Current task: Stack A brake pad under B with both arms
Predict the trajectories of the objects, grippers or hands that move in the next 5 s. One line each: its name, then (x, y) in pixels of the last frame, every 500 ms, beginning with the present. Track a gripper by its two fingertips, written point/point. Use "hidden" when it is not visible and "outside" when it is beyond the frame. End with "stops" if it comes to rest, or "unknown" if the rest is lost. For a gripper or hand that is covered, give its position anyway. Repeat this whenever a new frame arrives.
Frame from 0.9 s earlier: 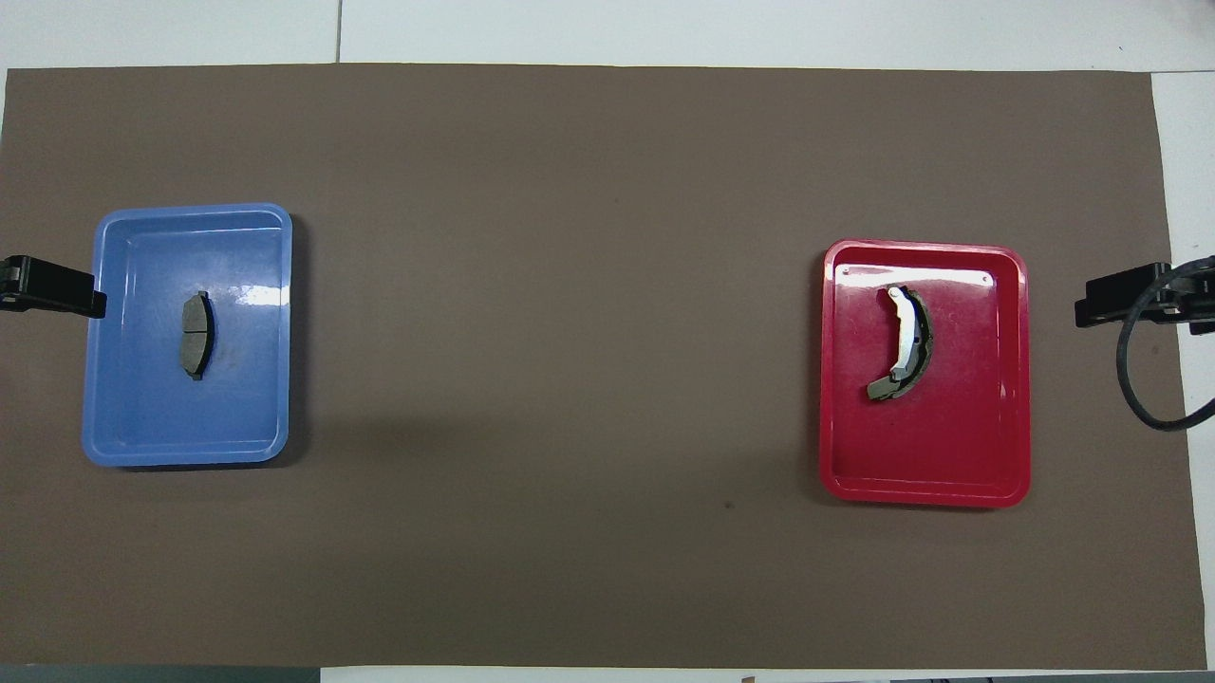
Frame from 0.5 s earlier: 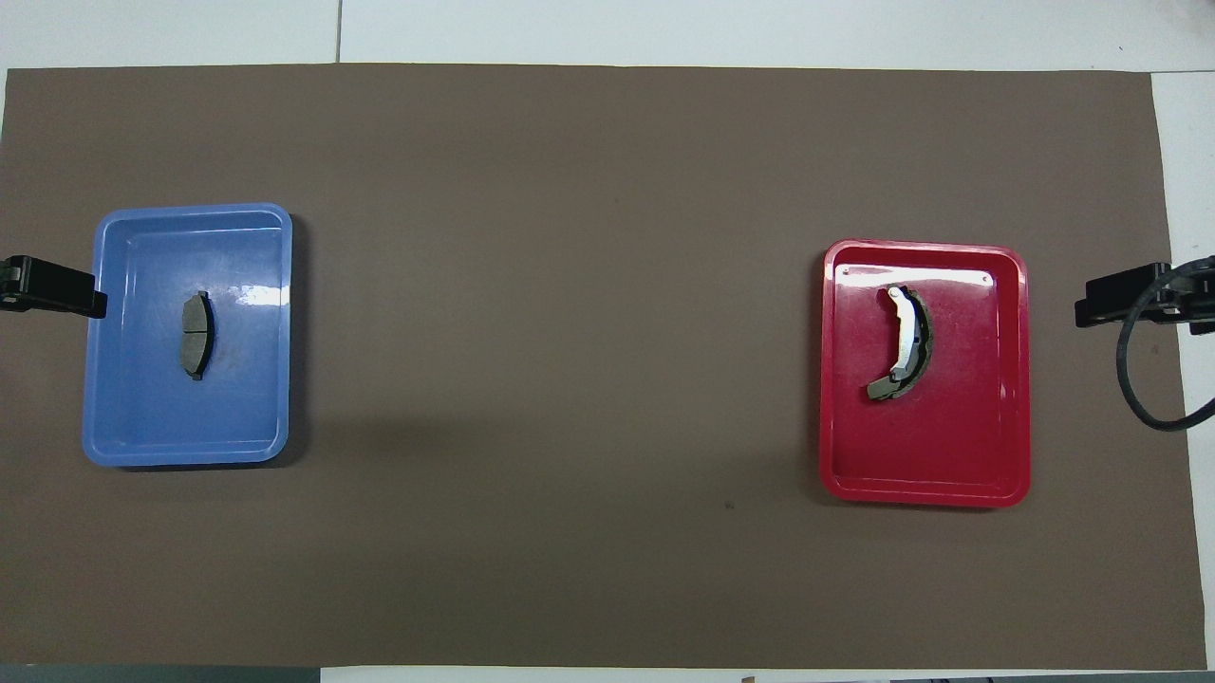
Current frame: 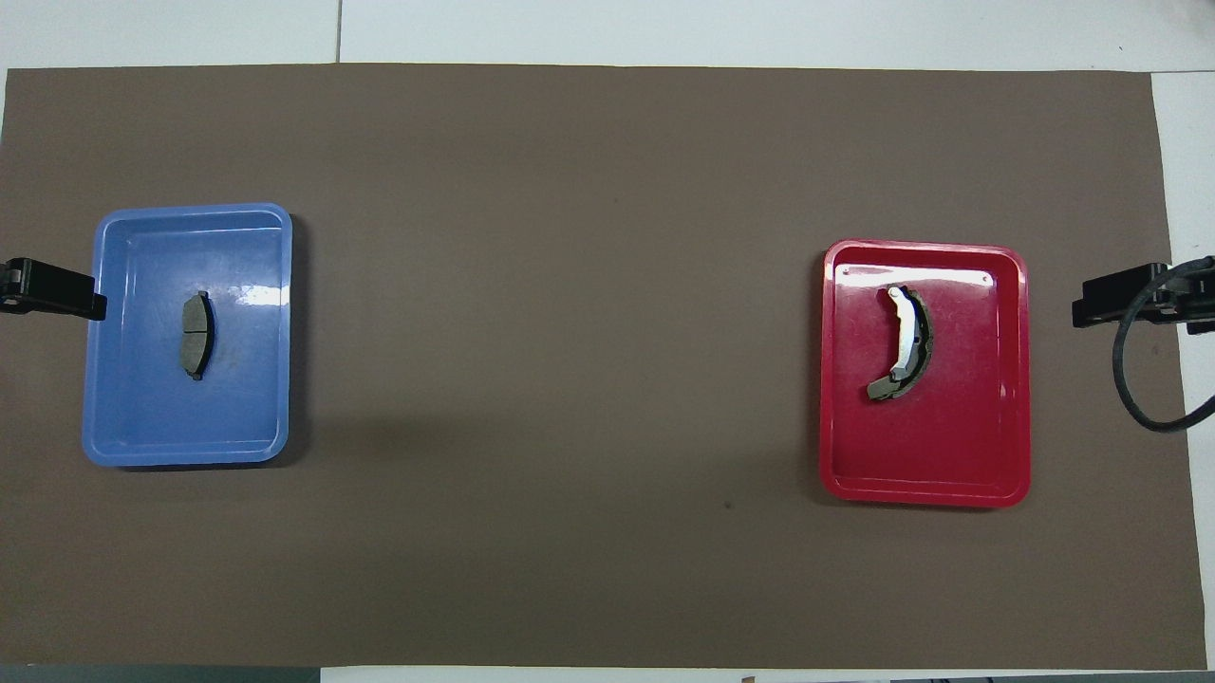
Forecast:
flat dark grey brake pad: (195, 334) (195, 334) (195, 334) (195, 334) (195, 334) (188, 315) (323, 314) (480, 327) (551, 343) stops
curved brake shoe with white lever: (906, 343) (906, 343) (906, 343) (906, 343) (906, 343) (906, 343) (917, 321) (926, 304) (927, 303) (907, 297) (832, 281)
robot's left gripper: (91, 306)/outside (129, 309)/(41, 316) (203, 314)/(132, 320) (211, 317)/(149, 324) (208, 331)/(180, 334) (191, 310)/(161, 312) (316, 296)/(284, 299) (506, 322)/(477, 325) (573, 337)/(543, 338) (556, 308)/(490, 316) (406, 265)/(335, 289)
robot's right gripper: (1190, 320)/(1082, 314) (1113, 298)/(1017, 294) (984, 321)/(908, 316) (953, 358)/(885, 350) (936, 363)/(877, 356) (924, 362)/(886, 358) (924, 352)/(895, 349) (944, 319)/(913, 315) (945, 321)/(914, 317) (941, 320)/(910, 317) (797, 297)/(765, 293)

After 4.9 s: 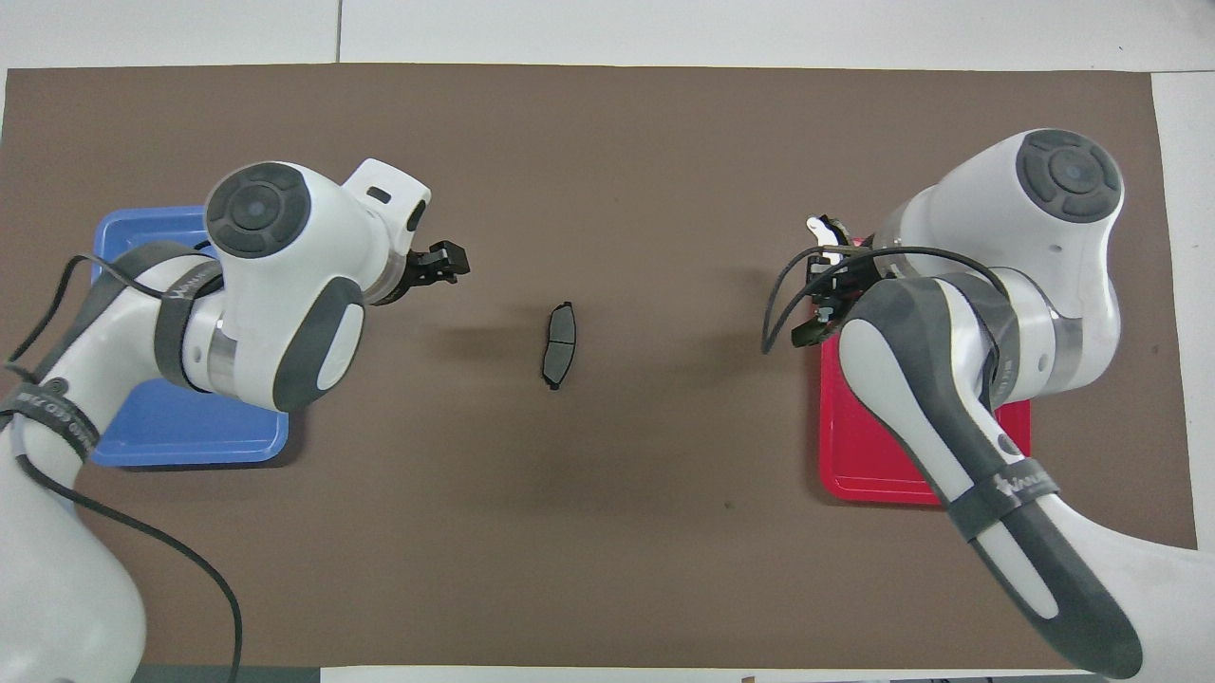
curved brake shoe with white lever: (832, 281) hidden hidden hidden (569, 348) stops
robot's left gripper: (452, 271)/(383, 292) (269, 268)/(187, 285) (106, 270)/(8, 283) (118, 288)/(20, 299) (139, 287)/(41, 298) (139, 283)/(41, 295) (141, 272)/(43, 282) (129, 273)/(32, 285) stops
robot's right gripper: (854, 301)/(822, 298) (647, 315)/(615, 309) (588, 355)/(558, 352) (596, 368)/(567, 366) (595, 367)/(566, 364) (591, 362)/(562, 359) (605, 352)/(539, 346) (768, 285)/(684, 271) (1049, 281)/(948, 274) outside/(1133, 319) outside/(1118, 316)

